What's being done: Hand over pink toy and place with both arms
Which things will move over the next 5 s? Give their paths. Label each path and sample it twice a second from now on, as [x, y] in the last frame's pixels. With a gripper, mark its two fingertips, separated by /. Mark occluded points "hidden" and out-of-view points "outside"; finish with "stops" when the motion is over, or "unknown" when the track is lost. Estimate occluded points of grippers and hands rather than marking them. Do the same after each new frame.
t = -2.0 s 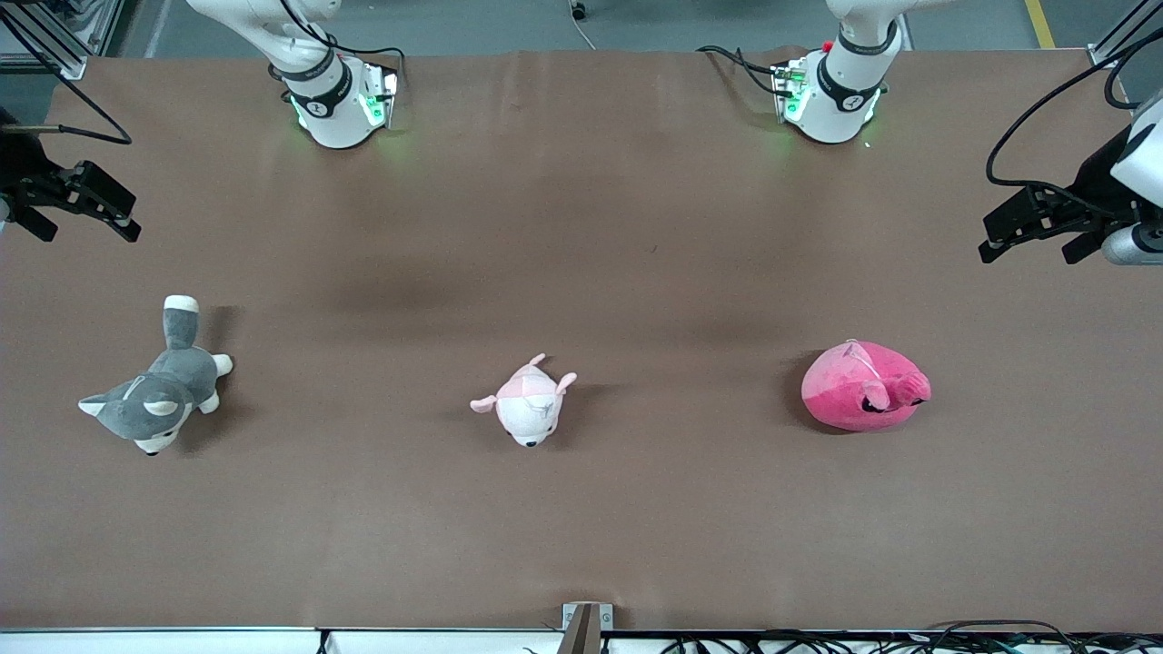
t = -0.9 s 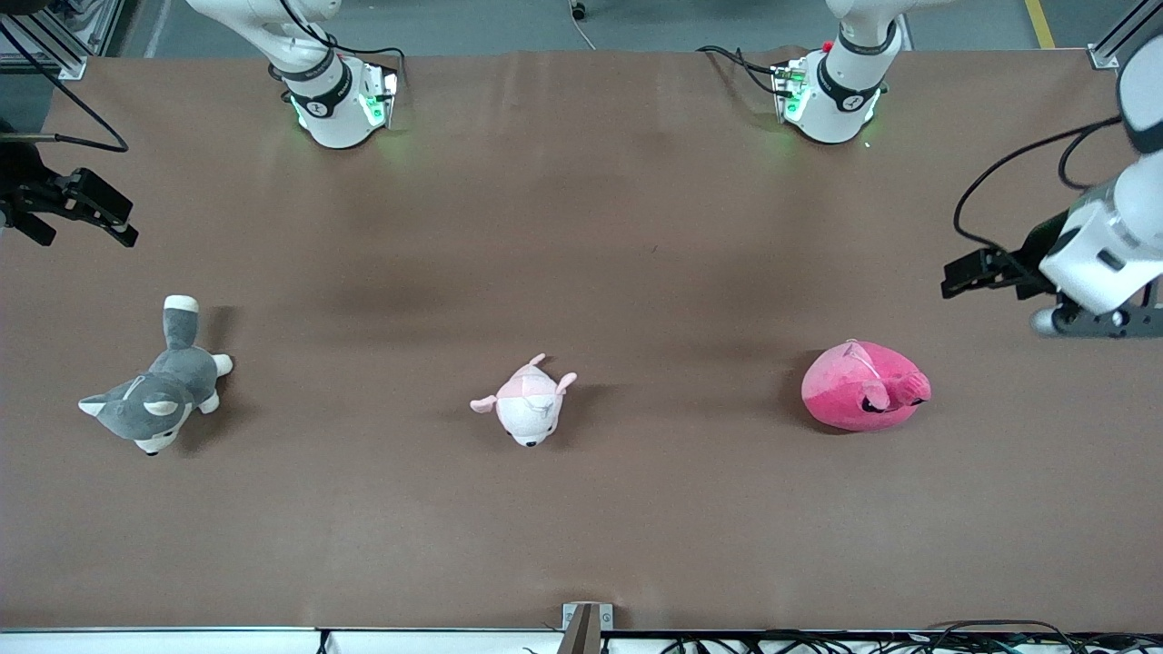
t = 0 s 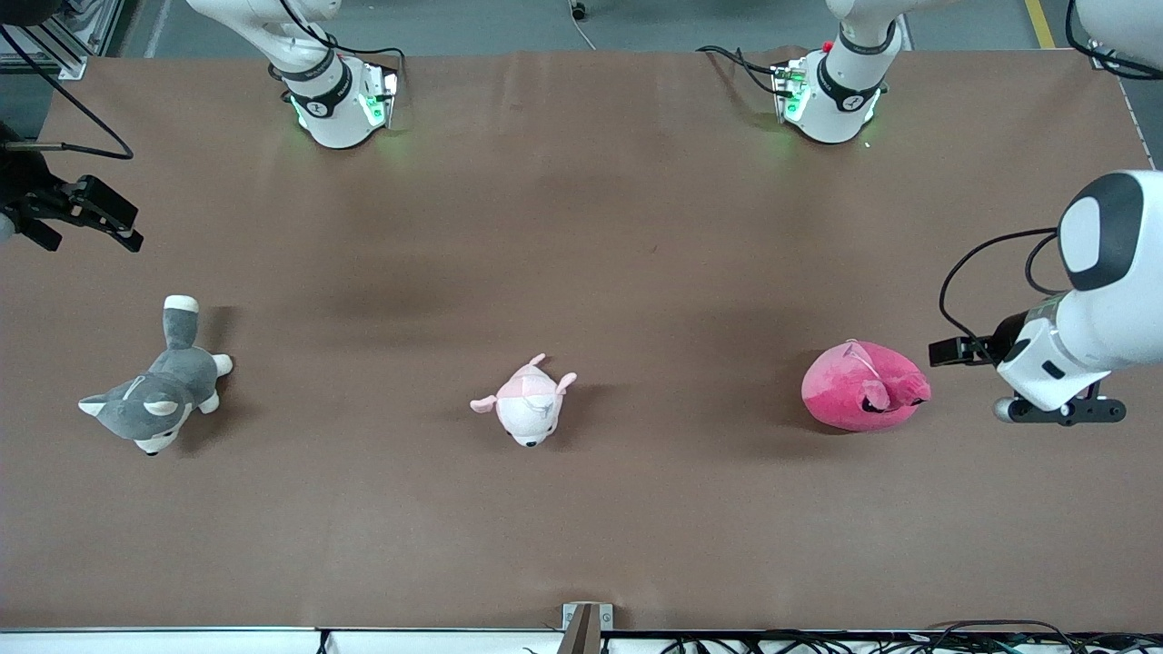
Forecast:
bright pink round plush: [865, 385] [865, 385] [865, 385] [864, 385] [822, 372] [725, 341] [628, 309] [546, 284] [491, 270] [436, 256] [436, 254]
robot's left gripper: [935, 360]/[998, 359] [920, 392]/[976, 389] [905, 395]/[952, 390] [896, 390]/[920, 387] [898, 389]/[904, 388] [823, 370]/[829, 369] [658, 300]/[664, 299] [549, 249]/[556, 248] [444, 207]/[451, 207] [434, 220]/[441, 220] [431, 219]/[438, 219]
robot's right gripper: [60, 244]/[136, 246] [40, 245]/[118, 247] [37, 249]/[116, 251] [42, 259]/[120, 260] [45, 265]/[122, 267] [41, 266]/[118, 268] [61, 259]/[132, 260] [196, 267]/[233, 258] [342, 271]/[373, 263] [341, 261]/[373, 254] [341, 239]/[375, 232]

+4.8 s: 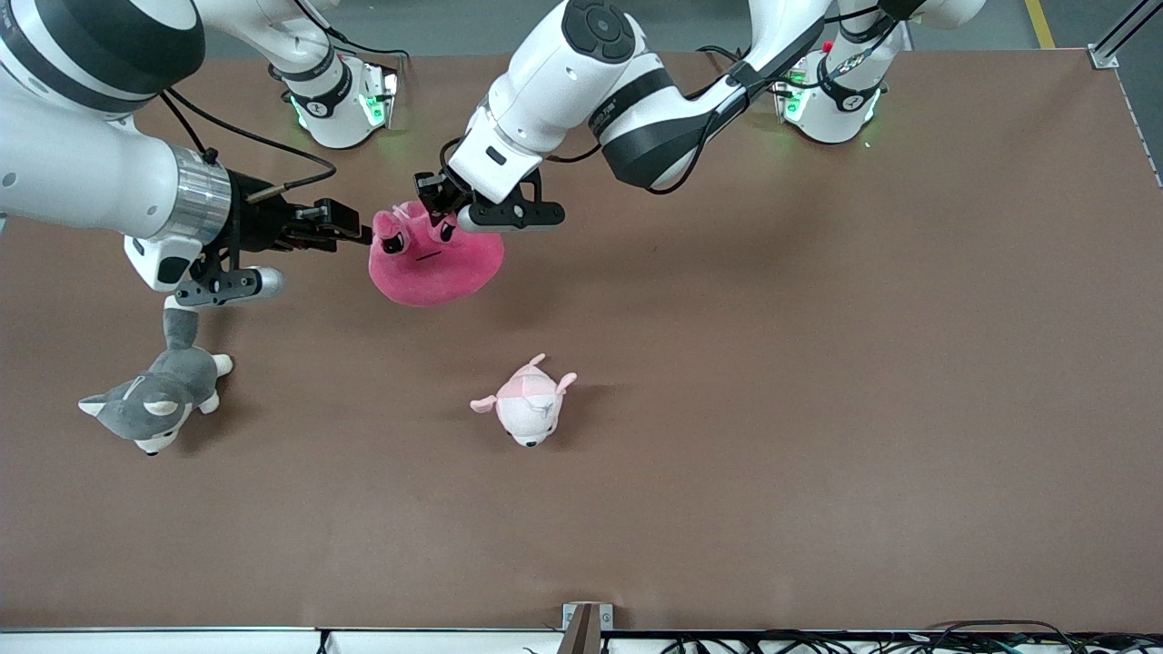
bright pink round plush: [436, 254] [436, 254] [436, 254] [437, 254] [434, 254] [393, 262] [344, 305] [353, 363] [335, 382] [343, 385] [347, 388]
robot's left gripper: [432, 219]/[439, 219] [431, 219]/[438, 219] [432, 220]/[439, 220] [432, 220]/[439, 220] [431, 220]/[438, 220] [416, 220]/[454, 219] [469, 227]/[533, 227] [621, 220]/[691, 231] [755, 253]/[827, 267] [887, 279]/[960, 291] [951, 281]/[1026, 290]
robot's right gripper: [337, 244]/[370, 237] [359, 231]/[393, 222] [364, 228]/[399, 220] [379, 227]/[402, 222] [390, 227]/[395, 226] [373, 226]/[378, 225] [300, 274]/[304, 273] [306, 340]/[310, 340] [312, 363]/[315, 362] [312, 368]/[315, 368] [307, 372]/[310, 372]

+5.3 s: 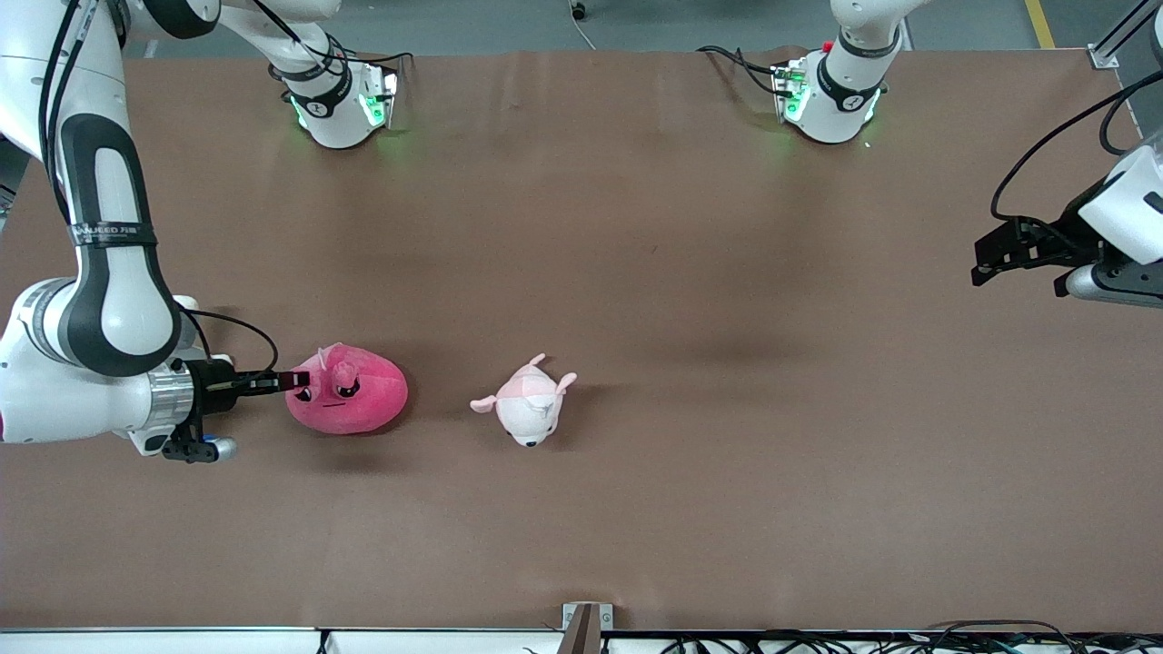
robot's left gripper: [977, 280]/[1053, 290] [997, 282]/[1074, 289] [998, 295]/[1075, 301] [1016, 293]/[1096, 298] [1017, 277]/[1096, 281] [1027, 272]/[1107, 275] [1025, 272]/[1106, 276] [1013, 271]/[1096, 277] stops
robot's right gripper: [302, 378]/[305, 378] [284, 398]/[301, 397] [222, 387]/[268, 391] [84, 338]/[149, 342] [44, 312]/[111, 318] [13, 303]/[95, 306] [13, 308]/[94, 312] [39, 271]/[116, 275] [42, 262]/[119, 265] [49, 257]/[125, 260] [51, 248]/[126, 251]

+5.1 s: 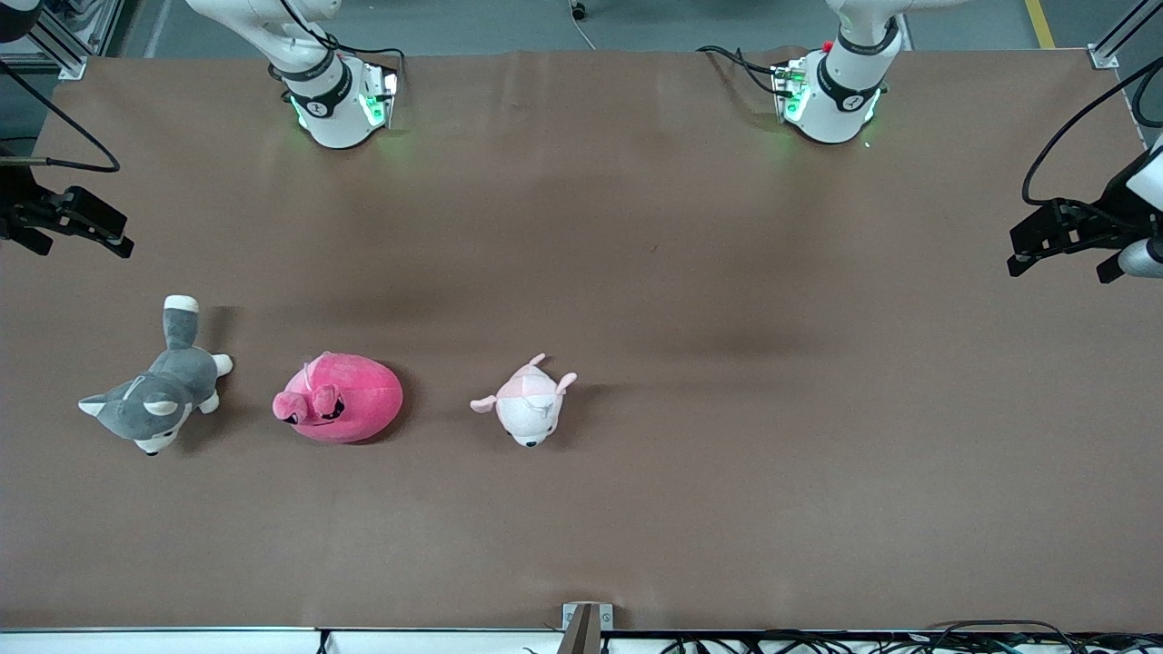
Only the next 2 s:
robot's left gripper: [1014, 271]/[1097, 277] [1014, 271]/[1097, 277] [1014, 271]/[1097, 277] [1014, 271]/[1097, 277] [998, 266]/[1074, 271]

